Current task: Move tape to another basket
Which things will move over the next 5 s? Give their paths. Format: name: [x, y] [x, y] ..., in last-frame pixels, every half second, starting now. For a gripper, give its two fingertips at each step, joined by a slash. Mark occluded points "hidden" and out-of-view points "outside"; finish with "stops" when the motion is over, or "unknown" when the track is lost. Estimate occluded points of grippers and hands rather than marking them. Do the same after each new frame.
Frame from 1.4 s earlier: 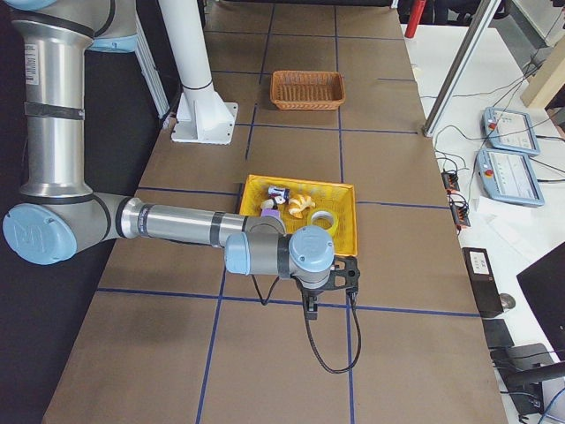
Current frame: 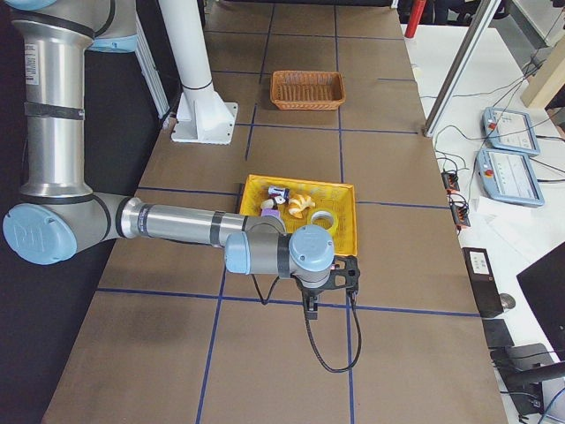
robot's right gripper: [312, 276]/[312, 309] [312, 276]/[312, 309] [314, 274]/[314, 307] [327, 253]/[332, 284] [337, 212]/[344, 239] [330, 199]/[334, 224] [325, 207]/[328, 229] [324, 215]/[326, 237] [319, 221]/[322, 243] [317, 225]/[319, 246] [319, 234]/[320, 242]

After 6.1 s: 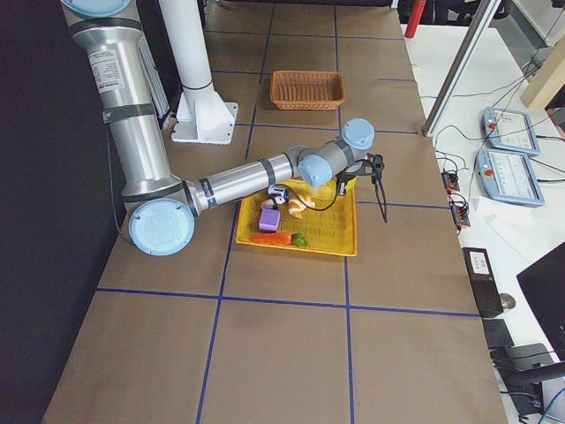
yellow tape roll: [343, 181] [335, 138] [325, 108] [314, 87] [303, 70] [288, 60] [274, 51] [271, 52] [268, 52] [266, 50] [265, 47]
robot's left gripper: outside outside [318, 21]/[319, 23] [316, 33]/[320, 31] [307, 45]/[313, 36] [295, 46]/[303, 31] [288, 42]/[298, 24] [280, 44]/[290, 25] [274, 46]/[285, 26] stops
robot's right gripper: [338, 186]/[338, 191] [329, 140]/[328, 145] [322, 112]/[320, 117] [312, 95]/[310, 99] [303, 81]/[302, 86] [290, 69]/[289, 73] [271, 60]/[270, 65] [267, 60]/[266, 64] [266, 62]/[265, 66] [264, 60]/[262, 64] [263, 55]/[261, 59]

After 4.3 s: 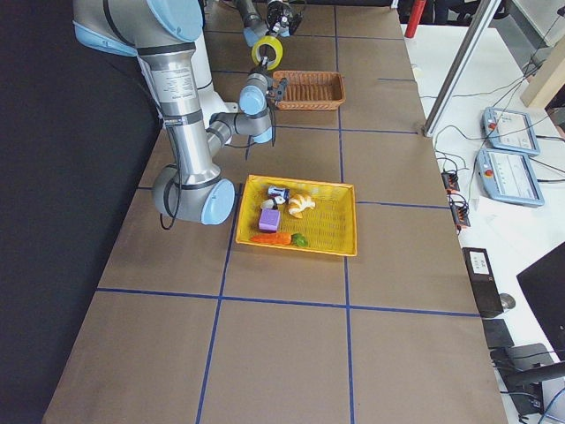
yellow tape roll: [267, 52] [266, 48] [266, 45] [271, 43] [276, 41] [281, 41] [289, 50] [296, 59] [297, 70] [298, 78] [300, 83]
robot's left gripper: [272, 47]/[284, 27] [272, 48]/[283, 28] [272, 47]/[281, 32] [276, 40]/[276, 40] [279, 36]/[279, 36] [289, 37]/[289, 36] [296, 50]/[296, 50] [301, 63]/[301, 63] [302, 75]/[302, 75] [299, 85]/[299, 86] [300, 88]/[300, 89]
robot's right gripper: [265, 61]/[263, 66] [263, 57]/[262, 61] [263, 55]/[262, 59] [265, 49]/[261, 64] [267, 46]/[260, 67] [279, 52]/[273, 74] [304, 73]/[298, 97] [327, 104]/[322, 127] [338, 140]/[337, 162] [337, 181]/[342, 203] [331, 210]/[340, 233]

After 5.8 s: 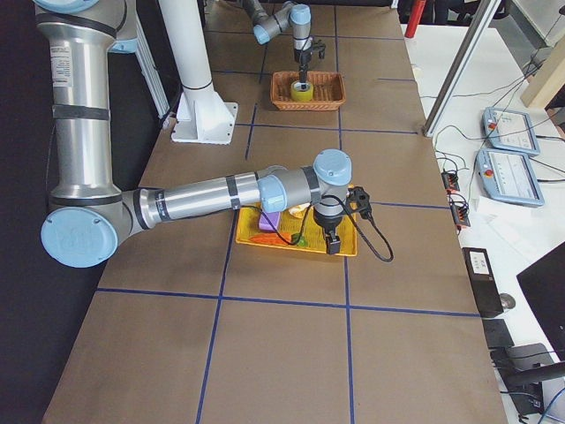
robot's left gripper: [306, 81]/[304, 88] [316, 61]/[314, 70] [320, 33]/[318, 40] [319, 12]/[317, 18] [318, 3]/[316, 9] outside/[313, 5] outside stops
robot's right gripper: [321, 225]/[330, 251] [314, 240]/[323, 268] [310, 267]/[316, 299] [309, 266]/[314, 299] [314, 259]/[314, 292] [314, 261]/[313, 294] stops

